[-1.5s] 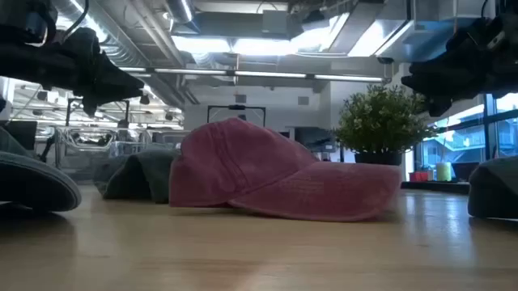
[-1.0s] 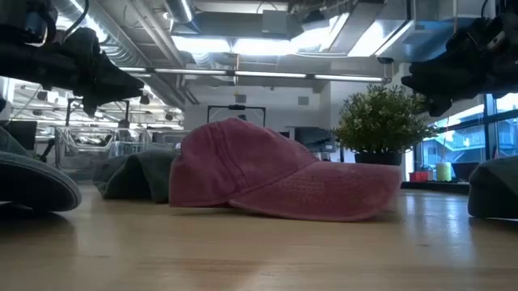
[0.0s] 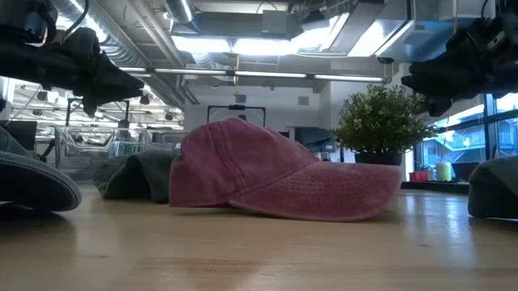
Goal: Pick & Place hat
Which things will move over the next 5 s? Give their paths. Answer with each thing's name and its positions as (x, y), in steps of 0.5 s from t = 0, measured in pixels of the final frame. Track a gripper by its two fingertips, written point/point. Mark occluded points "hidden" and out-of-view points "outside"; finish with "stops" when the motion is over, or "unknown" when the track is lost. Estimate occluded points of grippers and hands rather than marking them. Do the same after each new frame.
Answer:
dark green baseball cap: (150, 175) (150, 175) (150, 175) (150, 175) (150, 175) (150, 175) (150, 175) (152, 175) (167, 163) (188, 109) (199, 62)
faded red baseball cap: (277, 173) (277, 173) (277, 173) (277, 173) (277, 173) (277, 173) (277, 173) (277, 173) (285, 173) (309, 174) (325, 176)
robot's left gripper: (144, 94)/(145, 88) (144, 94)/(145, 88) (144, 94)/(145, 88) (144, 92)/(145, 86) (151, 55)/(151, 46) (149, 93)/(146, 86) (130, 155)/(133, 153) (104, 203)/(107, 206) (116, 179)/(117, 178) (192, 49)/(192, 47) (222, 11)/(219, 13)
robot's right gripper: (409, 70)/(402, 80) (408, 70)/(402, 80) (408, 66)/(402, 77) (395, 79)/(394, 89) (395, 86)/(397, 95) stops

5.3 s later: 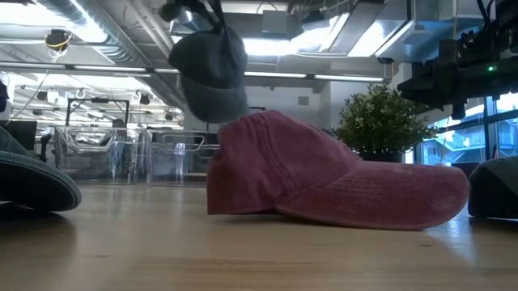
dark green baseball cap: (210, 74) (221, 105) (215, 112) (207, 130) (208, 138) (209, 144) stops
robot's left gripper: (222, 28)/(219, 30) (222, 67)/(219, 68) (214, 70)/(210, 71) (206, 89)/(202, 90) (204, 95)/(198, 96) (208, 79)/(200, 82) (220, 43)/(220, 47) (160, 22)/(164, 7) outside outside outside

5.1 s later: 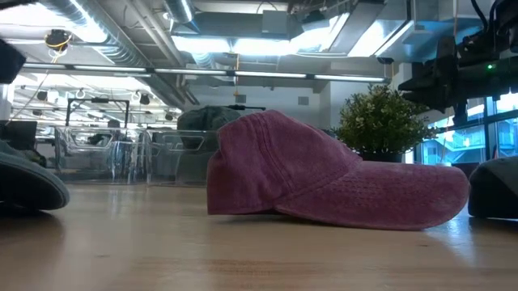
dark green baseball cap: (19, 174) (27, 170) (26, 168) (26, 167) (56, 149) (131, 107) (205, 73) (226, 87) (214, 113) (209, 123) (208, 127)
robot's left gripper: outside outside outside outside outside (170, 21)/(170, 21) (212, 38)/(212, 38) (218, 49)/(218, 49) (210, 82)/(210, 82) (201, 98)/(201, 98) (200, 102)/(200, 102)

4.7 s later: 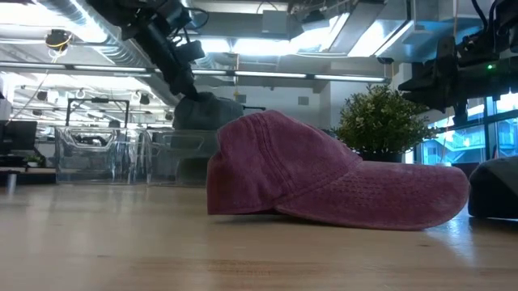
faded red baseball cap: (325, 176) (325, 176) (325, 176) (325, 176) (325, 176) (325, 179) (324, 182) (315, 183) (301, 179) (255, 142) (188, 81)
robot's left gripper: (199, 99)/(200, 99) (201, 102)/(202, 102) (197, 100)/(201, 103) (199, 70)/(205, 69) (231, 65)/(235, 50) (243, 153)/(251, 146) (239, 205)/(248, 204) (242, 203)/(244, 204) (240, 169)/(240, 169) (232, 106)/(232, 106) (215, 20)/(215, 20)

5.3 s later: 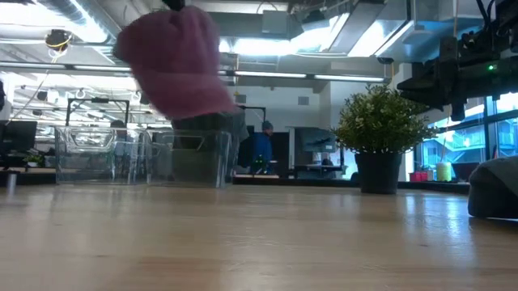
faded red baseball cap: (173, 62) (164, 55) (156, 73) (147, 91) (146, 108) (144, 126) (143, 134) (141, 140) stops
robot's left gripper: (186, 19)/(186, 19) (163, 22)/(163, 22) (148, 32)/(148, 32) (149, 58)/(149, 58) (143, 84)/(143, 84) (153, 99)/(153, 99) (161, 102)/(157, 103) (177, 92)/(170, 94) (205, 46)/(204, 52) outside outside
robot's right gripper: (396, 88)/(399, 95) (396, 88)/(399, 95) (397, 88)/(400, 96) (400, 92)/(404, 98) (400, 91)/(404, 98) (400, 91)/(404, 98) (400, 91)/(404, 98) (400, 91)/(404, 99) (399, 88)/(403, 96) (406, 37)/(401, 48) outside/(401, 13)

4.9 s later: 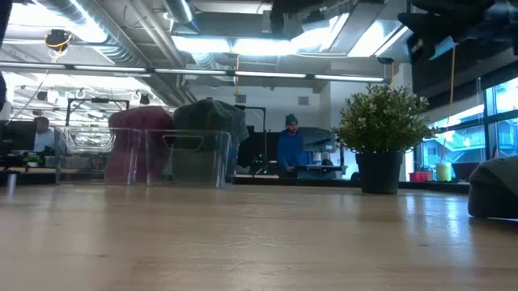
dark green baseball cap: (500, 188) (500, 188) (500, 188) (500, 188) (500, 188) (501, 192) (493, 189) (405, 133) (335, 73) (315, 37) (313, 33)
robot's left gripper: outside (326, 4)/outside (279, 16)/outside (278, 7)/outside (277, 9)/outside (275, 13)/outside (274, 16)/outside (275, 16)/outside outside outside (253, 5)/outside
robot's right gripper: (411, 2)/(399, 15) outside/(437, 13) outside outside/(516, 154) outside/(491, 159) outside/(502, 160) outside (364, 80)/(364, 80) outside outside outside

